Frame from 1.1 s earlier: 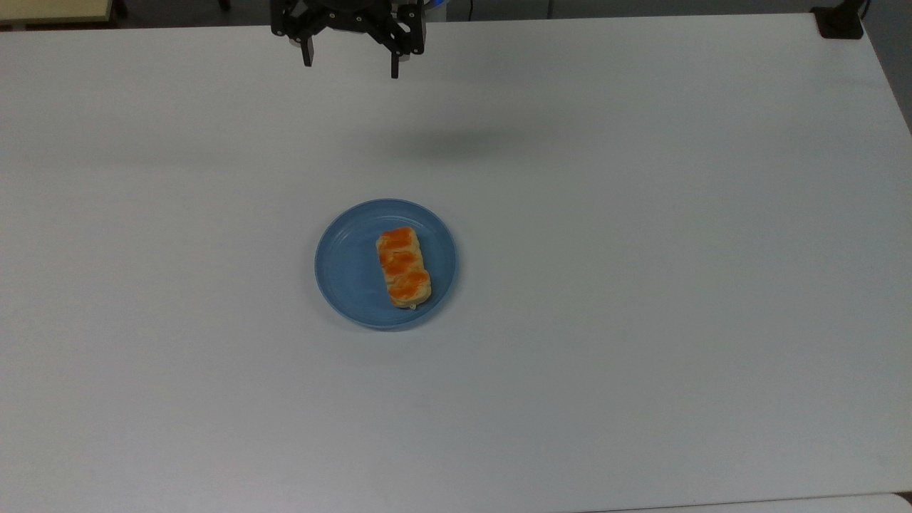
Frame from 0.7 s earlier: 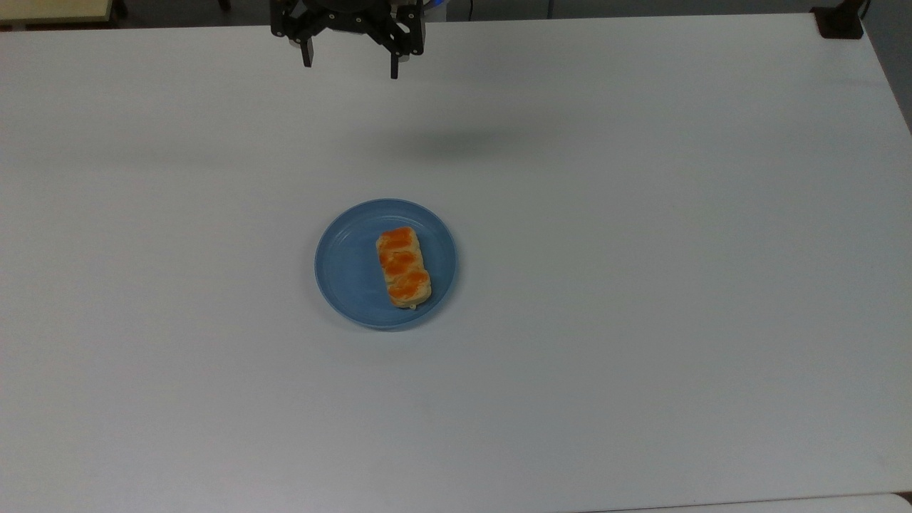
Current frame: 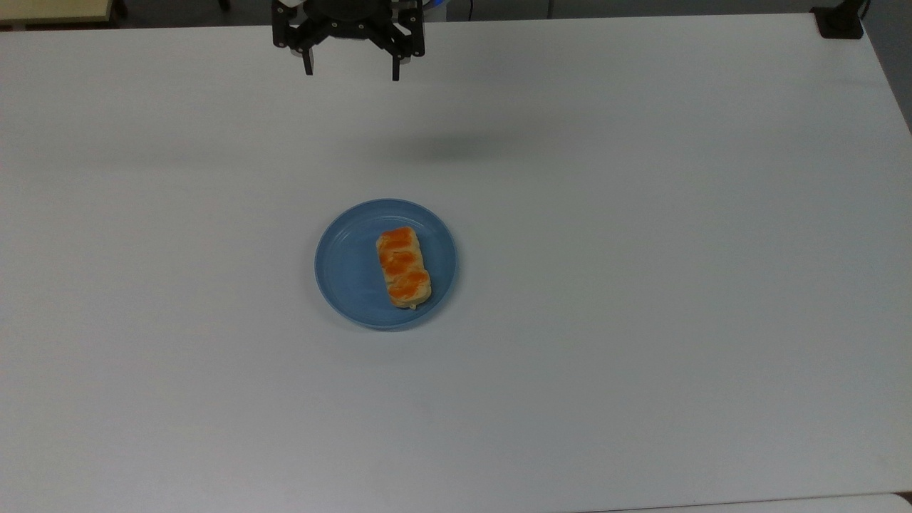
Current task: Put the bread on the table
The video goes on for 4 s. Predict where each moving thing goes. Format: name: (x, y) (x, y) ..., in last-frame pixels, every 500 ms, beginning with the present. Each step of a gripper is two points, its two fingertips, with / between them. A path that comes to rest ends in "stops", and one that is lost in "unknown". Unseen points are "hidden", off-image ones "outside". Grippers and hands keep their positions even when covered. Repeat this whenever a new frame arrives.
golden bread roll: (403, 268) (403, 268) (403, 268) (403, 268) (404, 270) (446, 252) (532, 238) (563, 239) (563, 239)
gripper: (316, 69)/(393, 75) (336, 146)/(407, 145) (354, 228)/(418, 224) (372, 251)/(432, 248) (392, 256)/(410, 255) (434, 237)/(453, 236) (523, 221)/(543, 222) (538, 221)/(585, 226) (466, 201)/(532, 207)

